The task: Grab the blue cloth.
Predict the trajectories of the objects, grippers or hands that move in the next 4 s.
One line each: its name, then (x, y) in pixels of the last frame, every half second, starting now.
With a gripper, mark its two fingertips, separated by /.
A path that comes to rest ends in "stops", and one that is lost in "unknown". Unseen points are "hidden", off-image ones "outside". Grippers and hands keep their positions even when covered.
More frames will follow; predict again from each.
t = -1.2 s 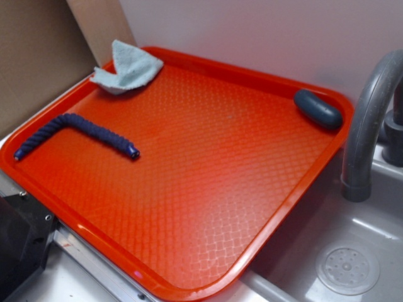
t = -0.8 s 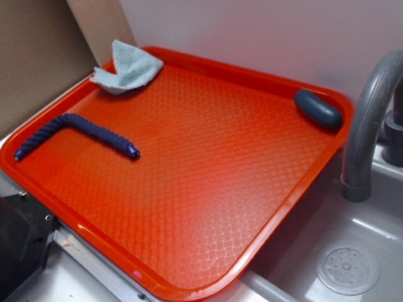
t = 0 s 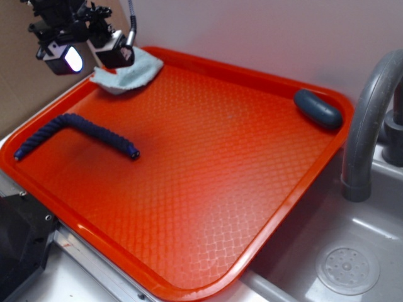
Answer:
light blue cloth: (127, 69) (127, 69) (127, 69) (127, 69) (129, 68) (135, 66) (112, 54) (83, 40) (54, 25)
robot's right gripper: (76, 66)/(116, 59) (77, 65)/(117, 58) (111, 79)/(147, 73) (102, 73)/(137, 68) (108, 68)/(143, 68) (125, 67)/(156, 68) (130, 72)/(145, 73) (112, 70)/(122, 70) (67, 33)/(78, 32)

